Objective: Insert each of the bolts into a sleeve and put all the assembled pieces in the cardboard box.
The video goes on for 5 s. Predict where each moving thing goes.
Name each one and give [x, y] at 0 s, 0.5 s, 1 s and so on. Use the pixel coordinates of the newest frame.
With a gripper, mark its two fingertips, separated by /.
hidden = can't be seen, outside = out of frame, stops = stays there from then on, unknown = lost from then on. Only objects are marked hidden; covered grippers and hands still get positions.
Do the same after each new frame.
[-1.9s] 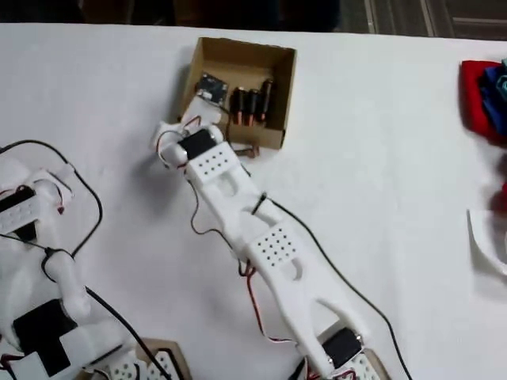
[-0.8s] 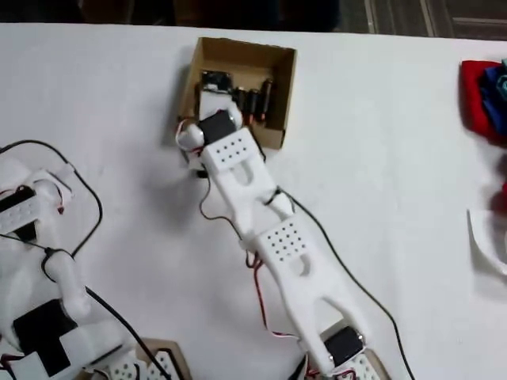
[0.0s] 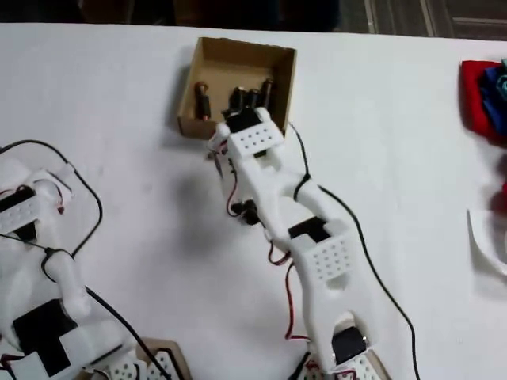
left gripper: [57, 204]/[49, 199] [57, 204]/[49, 199] [57, 204]/[49, 199] [57, 204]/[49, 199] [96, 202]/[87, 197] [177, 199]/[165, 184] [226, 198]/[212, 162] [249, 194]/[234, 153] [247, 184]/[234, 149] [247, 179]/[235, 148] [247, 174]/[236, 147]
right gripper: [236, 209]/[257, 207] [240, 218]/[258, 215] [244, 221]/[258, 215] [246, 220]/[260, 214] [273, 196]/[287, 192] [336, 182]/[350, 180] [387, 222]/[401, 223] [394, 230]/[407, 231] [401, 235]/[415, 236] [407, 237]/[421, 239] [413, 240]/[427, 241]

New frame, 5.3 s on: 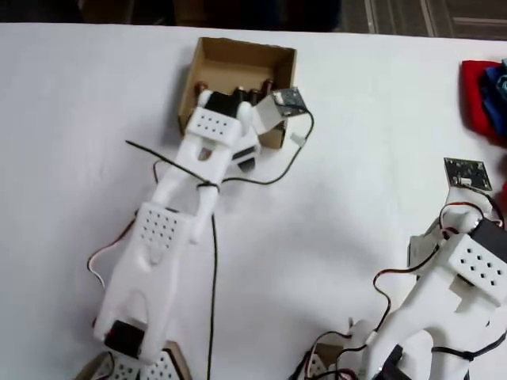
copper bolt: [225, 152] [223, 151] [225, 153] hidden hidden hidden hidden hidden hidden [252, 96] [259, 103]
left gripper: [247, 171]/[236, 146] [241, 161]/[235, 146] [239, 161]/[234, 148] [246, 211]/[241, 199] [250, 210]/[244, 200] [243, 189]/[237, 181] [234, 167]/[227, 160] [242, 142]/[232, 136] [250, 116]/[237, 111] [258, 97]/[243, 94] [266, 105]/[251, 102]
right gripper: [417, 241]/[430, 243] [417, 241]/[430, 243] [417, 241]/[430, 243] [414, 238]/[427, 240] [412, 237]/[426, 239] [394, 234]/[408, 235] [372, 230]/[387, 230] [334, 205]/[350, 202] [296, 179]/[313, 174] [266, 158]/[284, 151] [267, 159]/[286, 151]

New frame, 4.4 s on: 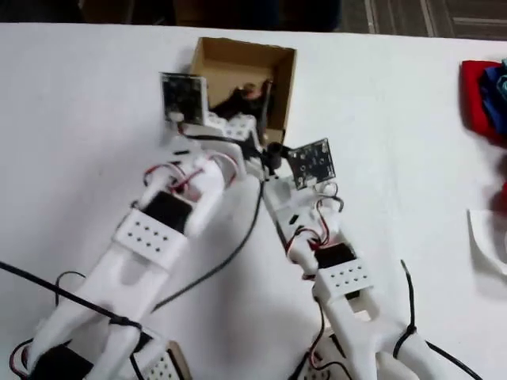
copper bolt: [250, 94] [257, 101] [265, 108] [267, 130] [272, 148] [279, 154] [282, 157] hidden [221, 84] [220, 93] [218, 100]
black sleeve: [274, 154] [276, 155] [277, 156] [273, 158] [273, 159] [279, 161] [282, 162] hidden hidden hidden hidden
left gripper: [257, 96]/[242, 92] [265, 104]/[249, 100] [273, 112]/[257, 108] [276, 135]/[259, 130] [280, 156]/[256, 143] [241, 138]/[206, 125] [165, 121]/[130, 121] [128, 165]/[98, 167] [122, 175]/[92, 176] [129, 177]/[101, 178] [131, 177]/[103, 178]
right gripper: [265, 158]/[284, 151] [267, 159]/[285, 151] [269, 159]/[287, 151] [265, 161]/[283, 153] [266, 162]/[283, 155] [270, 161]/[290, 157] [263, 140]/[283, 139] [240, 89]/[255, 86] [222, 87]/[236, 84] [215, 98]/[234, 96] [223, 98]/[245, 96]

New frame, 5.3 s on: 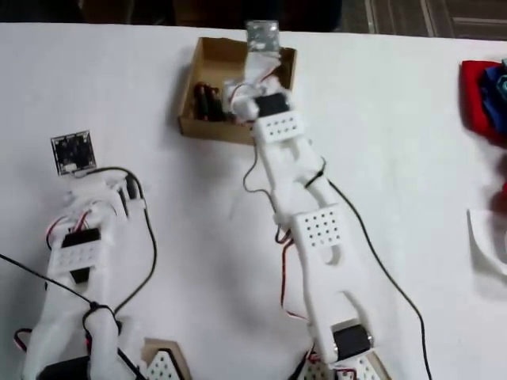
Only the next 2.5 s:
left gripper: [131, 177]/[103, 178] [128, 190]/[98, 191] [142, 231]/[116, 230] [186, 239]/[160, 236] [183, 260]/[157, 258] [173, 257]/[148, 257]
right gripper: [230, 97]/[253, 94] [272, 98]/[294, 97] [315, 166]/[339, 165] [349, 248]/[372, 255] [338, 267]/[360, 271] [325, 267]/[348, 269]

